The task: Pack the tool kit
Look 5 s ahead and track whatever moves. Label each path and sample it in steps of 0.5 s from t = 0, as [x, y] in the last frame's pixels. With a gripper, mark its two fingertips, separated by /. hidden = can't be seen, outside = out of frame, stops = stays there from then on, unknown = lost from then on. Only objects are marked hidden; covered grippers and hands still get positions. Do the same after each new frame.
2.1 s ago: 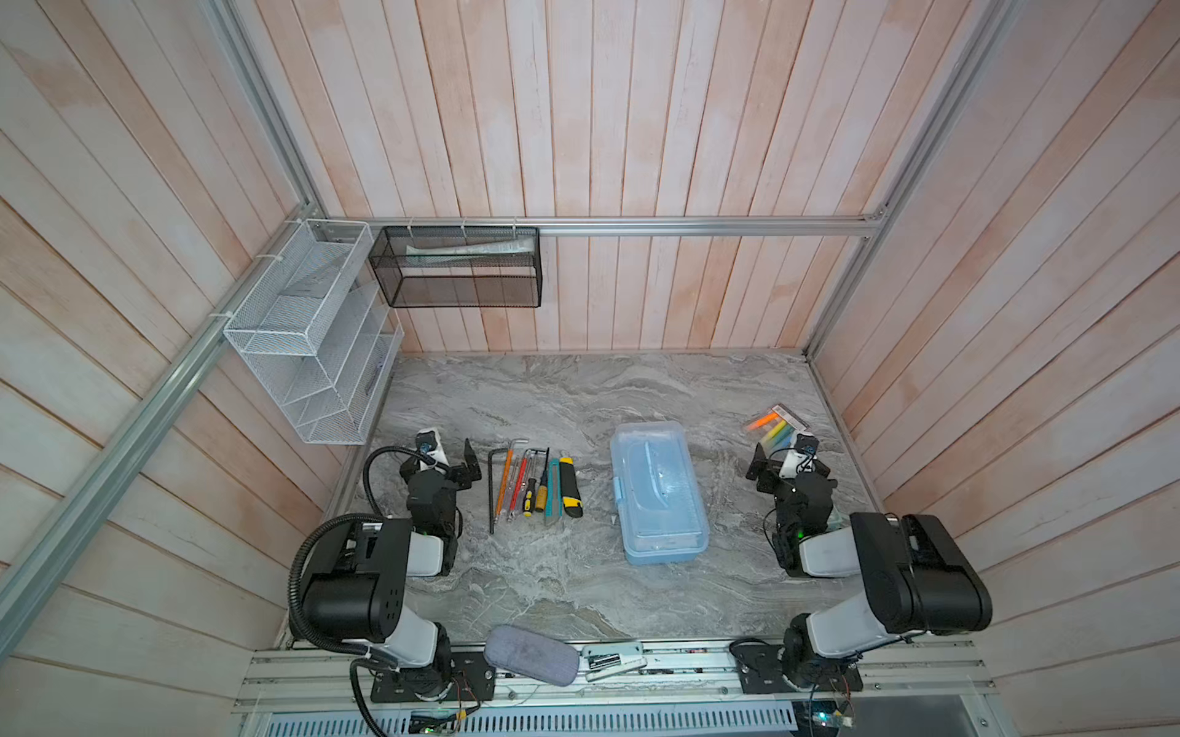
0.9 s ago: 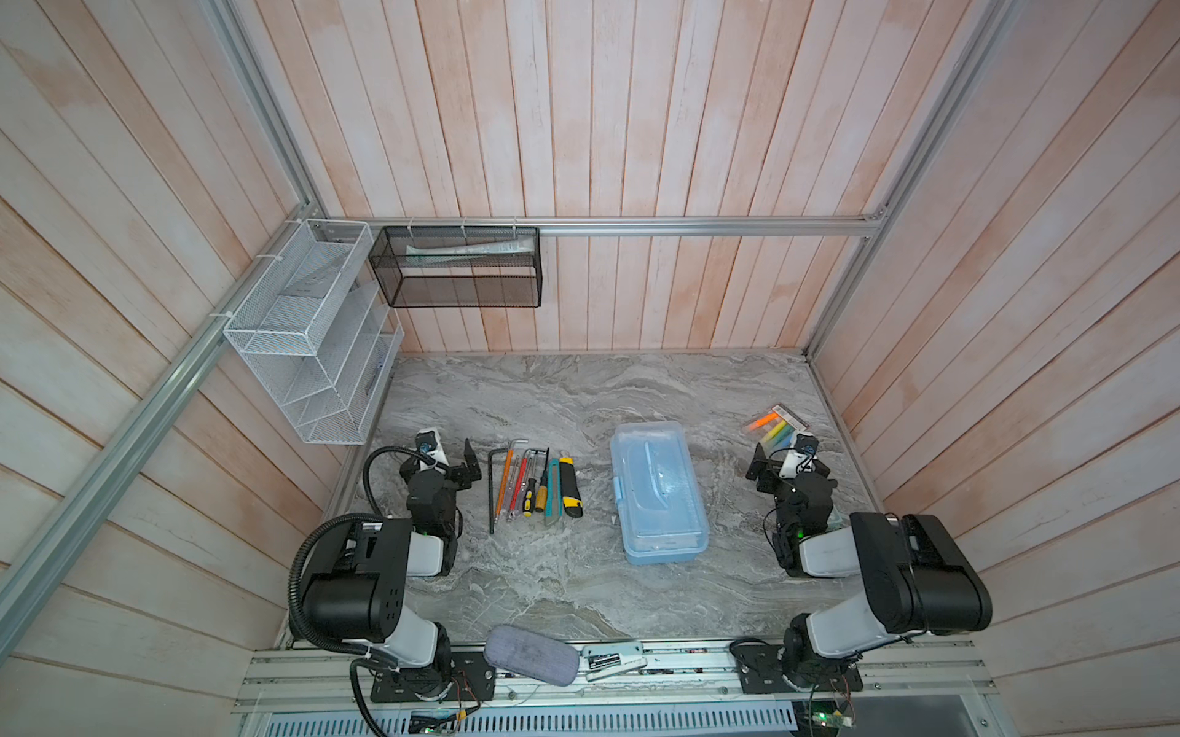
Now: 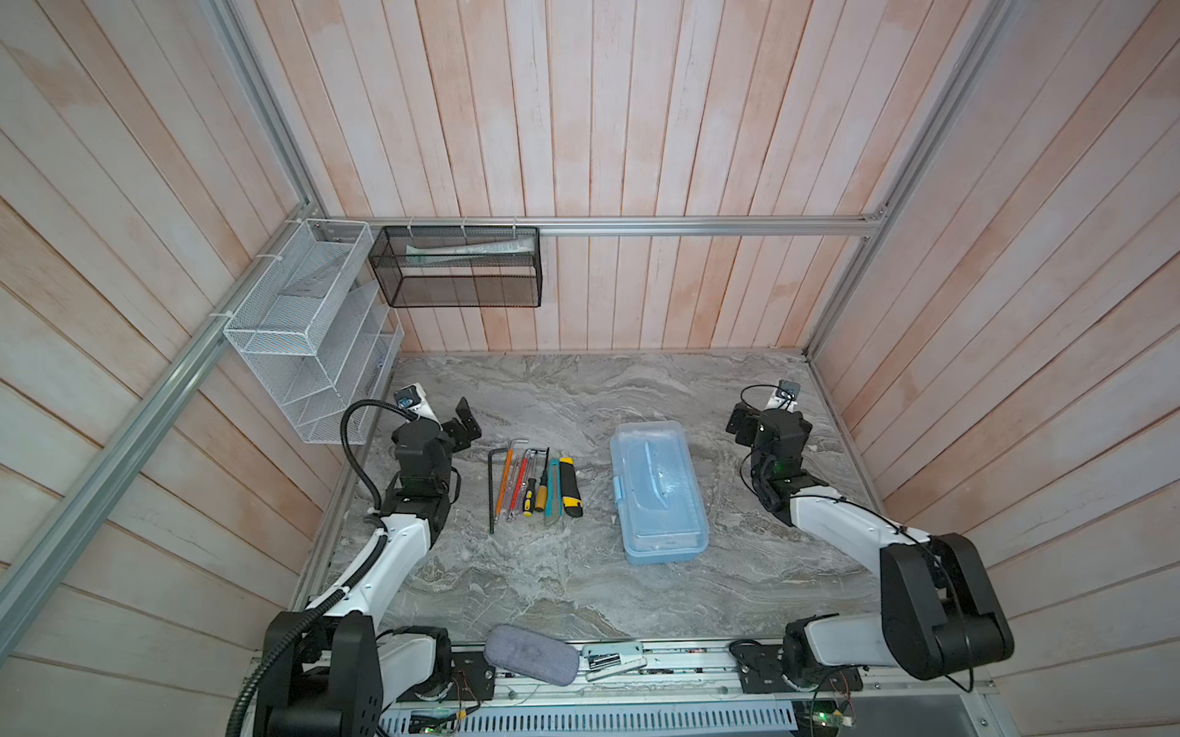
robot's left gripper: [420, 417]/[464, 401] [503, 453]/[537, 444] [515, 458]/[547, 448] [524, 463]/[555, 454] [522, 464]/[554, 455] [519, 463]/[551, 454] [540, 465]/[567, 455] [576, 467]/[597, 459] [594, 463]/[609, 454] [606, 466]/[618, 458] [611, 461]/[618, 449]
robot's right gripper: [744, 401]/[789, 412] [678, 401]/[712, 401] [644, 448]/[667, 446] [630, 469]/[647, 468] [629, 474]/[643, 473] [634, 472]/[638, 472] [664, 448]/[665, 449] stops

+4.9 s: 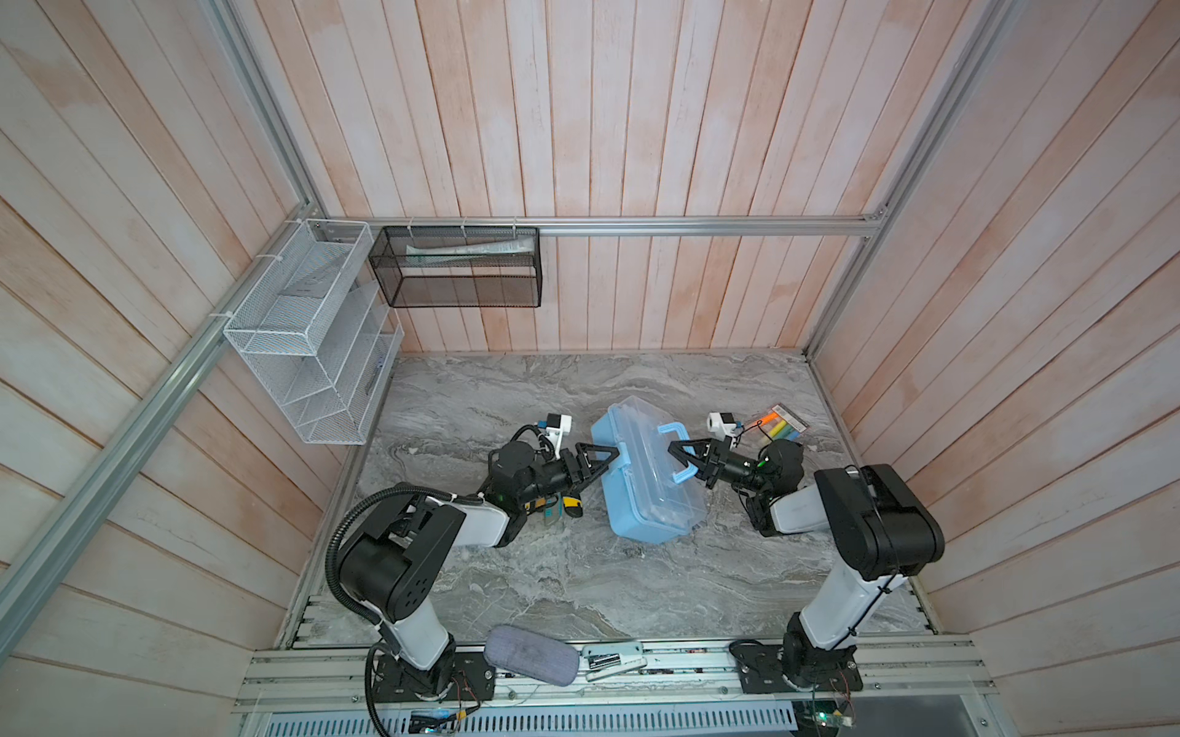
blue plastic toolbox with clear lid: [649, 470] [640, 477] [656, 448] [660, 459] [656, 465] [651, 463] [653, 464] [656, 465] [665, 468] [678, 470] [678, 470]
robot's left gripper: [610, 463]/[618, 452] [627, 447]/[631, 438] [600, 436]/[617, 429] [578, 439]/[603, 432] [590, 448]/[616, 441] [609, 439]/[631, 432] [623, 434]/[642, 426] [641, 417]/[660, 409] [682, 398]/[702, 393] [703, 396]/[725, 393] [599, 403]/[634, 401]
robot's right gripper: [671, 448]/[671, 450] [666, 455]/[665, 458] [676, 426]/[676, 427] [662, 437]/[663, 438] [665, 432]/[666, 434] [666, 430]/[666, 432] [665, 435]/[665, 438] [680, 417]/[688, 429] [749, 426]/[762, 443] [777, 427]/[789, 446] [707, 411]/[728, 417]

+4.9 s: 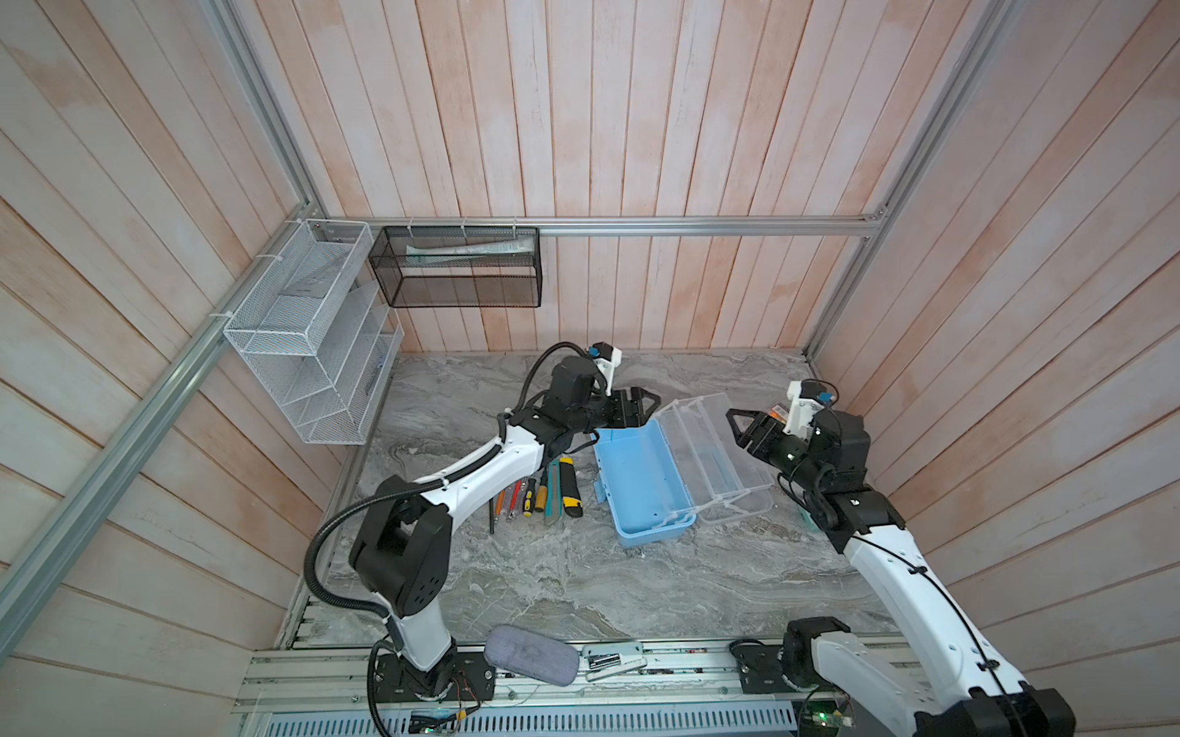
large black hex key: [492, 486] [492, 486] [492, 486] [492, 486] [492, 486] [492, 486] [493, 488] [494, 491] [519, 475] [588, 470] [631, 468]
robot's left gripper: [628, 402]/[660, 401] [527, 449]/[560, 445] [498, 457]/[517, 452] [490, 467]/[501, 464] [487, 470]/[498, 467] [486, 476]/[494, 473] [488, 472]/[493, 471] [489, 472]/[491, 471] [490, 461]/[492, 460] [599, 453]/[601, 452] [623, 450]/[624, 449]
robot's right gripper: [730, 413]/[749, 423] [631, 445]/[653, 441] [616, 451]/[638, 447] [613, 461]/[635, 458] [614, 463]/[634, 461] [619, 463]/[639, 463] [621, 459]/[640, 459] [628, 455]/[646, 455] [631, 447]/[647, 448] [655, 429]/[671, 432] [661, 435]/[676, 438]

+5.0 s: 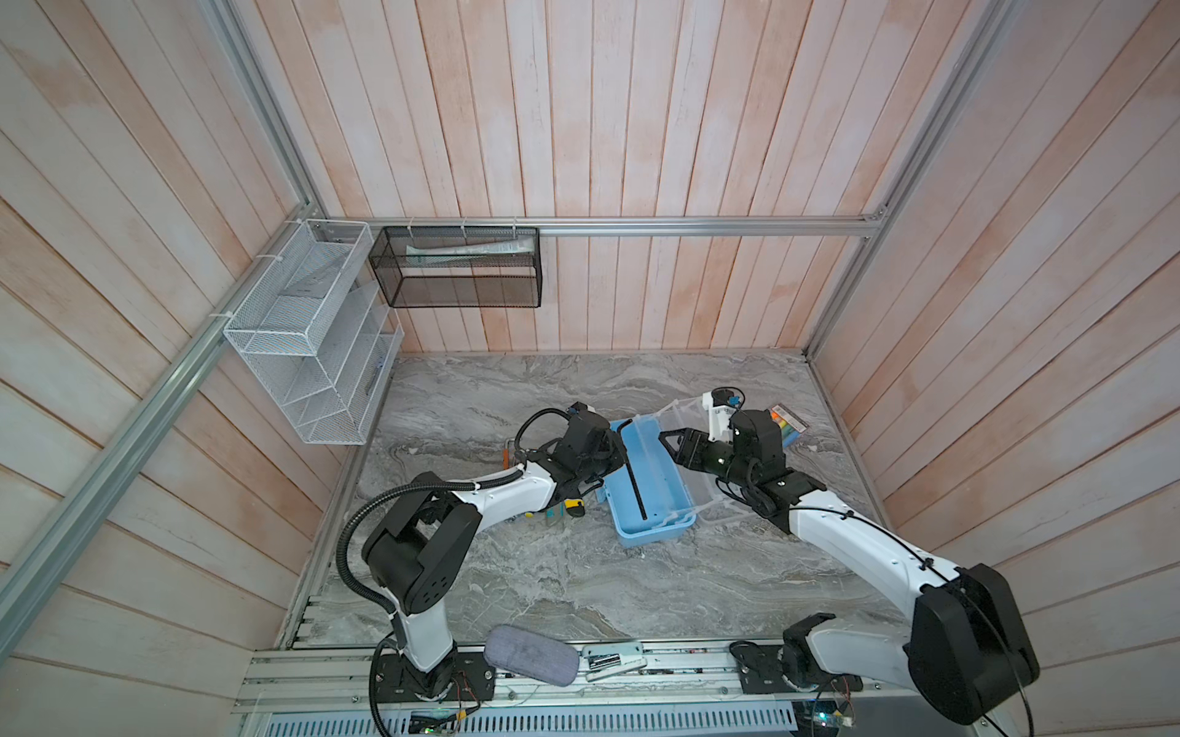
orange hex key: [509, 477] [509, 477] [509, 477] [509, 477] [509, 477] [509, 477] [509, 477] [509, 477] [512, 476] [535, 464] [575, 459]
robot's left gripper: [623, 450]/[624, 449] [627, 458]/[628, 457] [626, 456]/[630, 454] [618, 450]/[631, 445] [518, 451]/[536, 444] [497, 470]/[511, 466] [498, 468]/[509, 465] [500, 469]/[508, 467] [502, 469]/[506, 469] [494, 454]/[498, 454] [586, 432]/[590, 431]
robot's right gripper: [661, 435]/[676, 438] [663, 435]/[679, 439] [663, 437]/[678, 440] [662, 435]/[677, 438] [636, 439]/[651, 440] [620, 448]/[634, 448] [619, 447]/[633, 448] [618, 447]/[632, 448] [616, 447]/[630, 448] [616, 445]/[630, 446] [644, 427]/[656, 430]

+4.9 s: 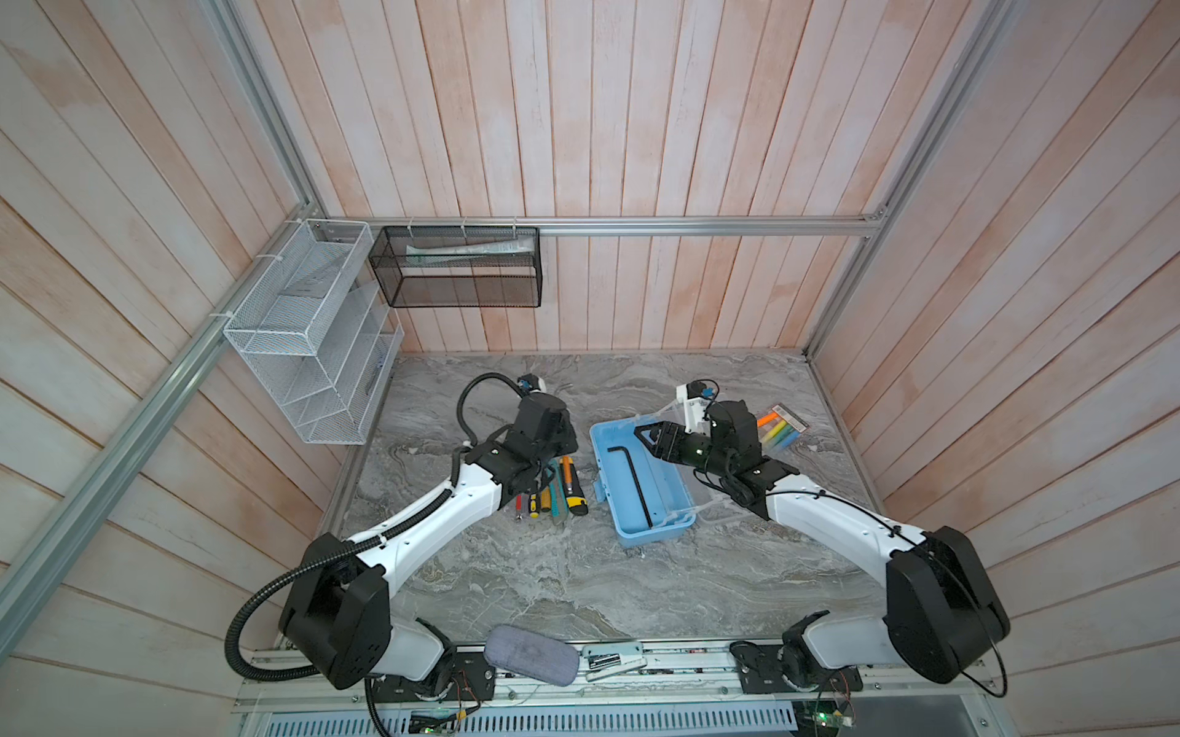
orange hex key: [566, 455] [613, 474] [626, 481] stops
robot's left gripper: [558, 425]/[562, 424] [614, 455]/[618, 454] [622, 462]/[626, 461] [621, 465]/[625, 463] [620, 465]/[630, 462] [595, 440]/[613, 438] [544, 447]/[563, 445] [517, 468]/[528, 465] [514, 477]/[522, 474] [519, 468]/[527, 466] [517, 463]/[525, 462]

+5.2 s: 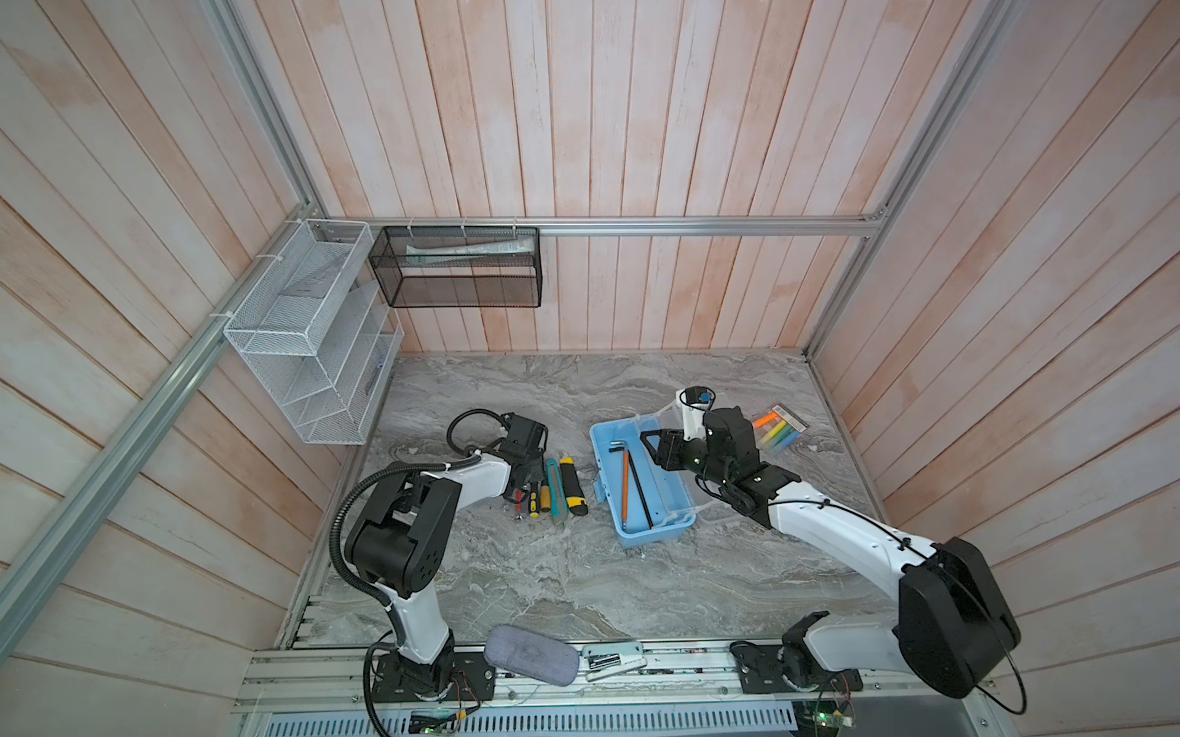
red hex key: [522, 485] [522, 485] [530, 469] [593, 451] [617, 467] [622, 476] [625, 480] stops
robot's left gripper: [517, 468]/[523, 467] [516, 466]/[520, 465] [516, 451]/[519, 450] [600, 428]/[604, 427] [615, 444]/[618, 443] [617, 455]/[621, 454] [619, 458]/[622, 457] [616, 454]/[624, 452] [585, 435]/[600, 432] [564, 470]/[579, 467] [563, 481]/[580, 478]

